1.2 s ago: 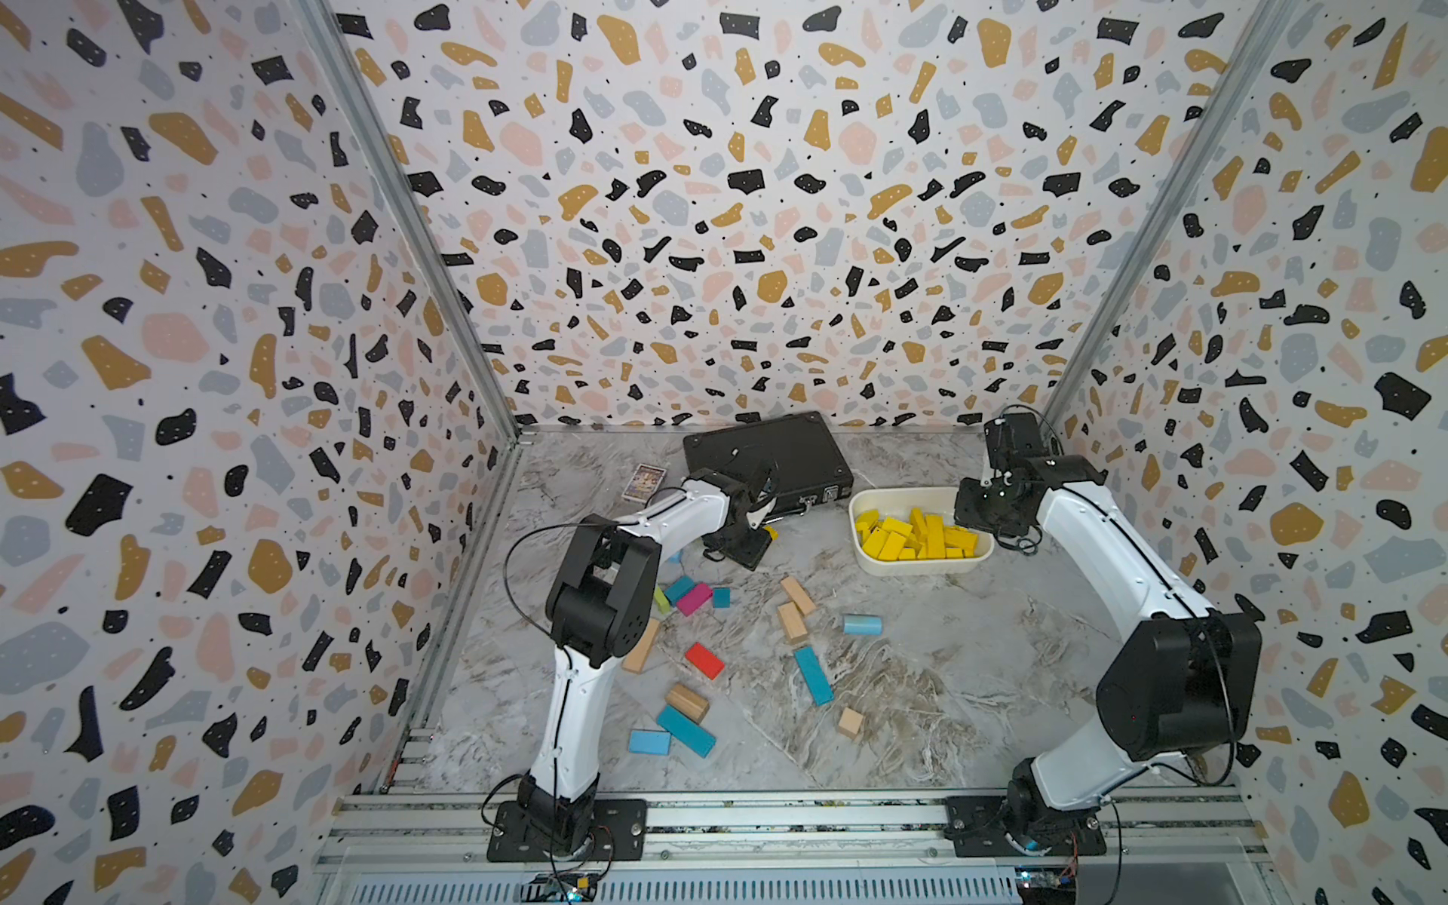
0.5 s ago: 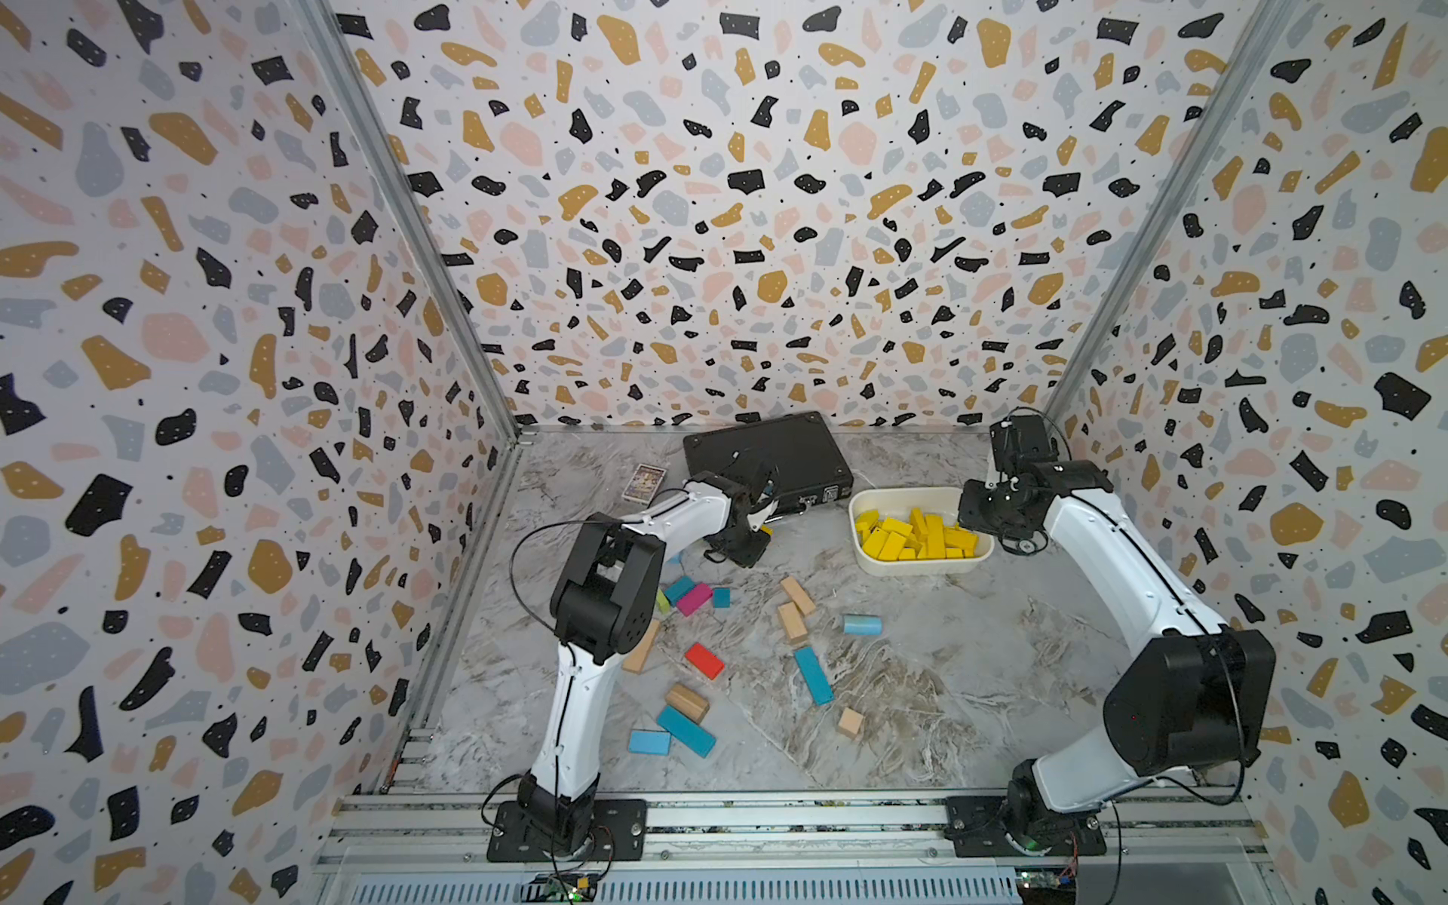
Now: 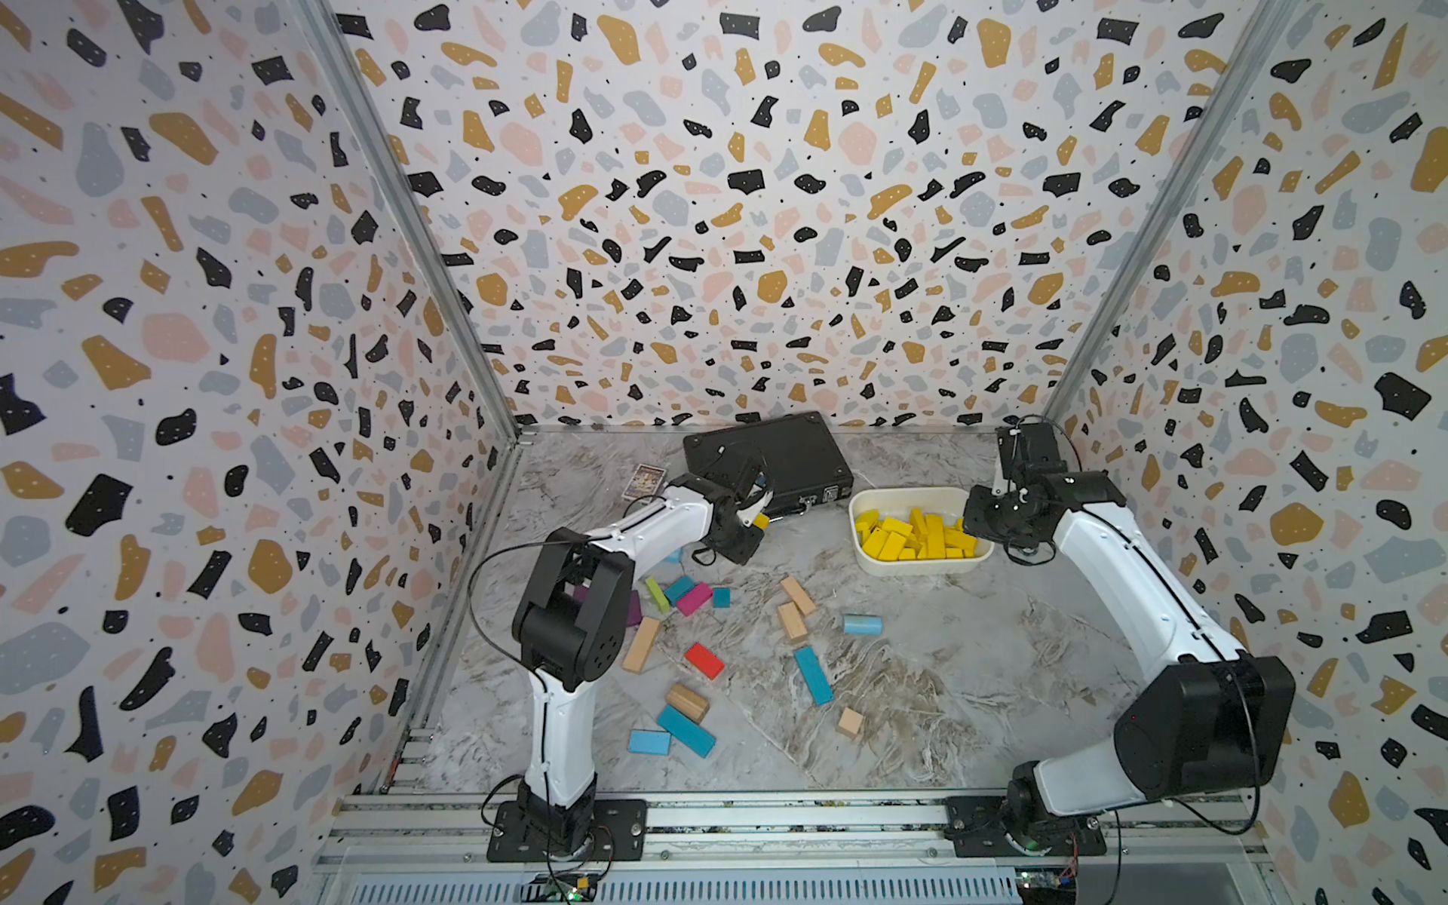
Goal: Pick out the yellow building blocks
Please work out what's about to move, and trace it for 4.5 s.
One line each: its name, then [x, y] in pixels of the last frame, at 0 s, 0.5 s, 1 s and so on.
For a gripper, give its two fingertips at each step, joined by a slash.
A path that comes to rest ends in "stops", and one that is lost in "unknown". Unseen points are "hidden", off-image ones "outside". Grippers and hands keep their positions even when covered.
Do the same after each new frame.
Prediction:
yellow block: [758, 523] [782, 530] [813, 548] [821, 550] [848, 548] [882, 546] [916, 543] stops
left gripper: [765, 514]/[756, 536] [782, 517]/[775, 548] [809, 527]/[802, 564] [816, 526]/[810, 568] [751, 541]/[738, 576] [669, 560]/[647, 587] [587, 580]/[557, 597] [589, 579]/[543, 593] [612, 574]/[548, 584] [618, 566]/[545, 575]
right gripper: [971, 511]/[977, 534] [905, 504]/[910, 521] [841, 524]/[853, 543] [826, 533]/[840, 548] [875, 545]/[884, 561] [937, 560]/[940, 577] [999, 574]/[996, 594] [997, 576]/[1003, 589] [979, 575]/[999, 578] [964, 575]/[991, 575]

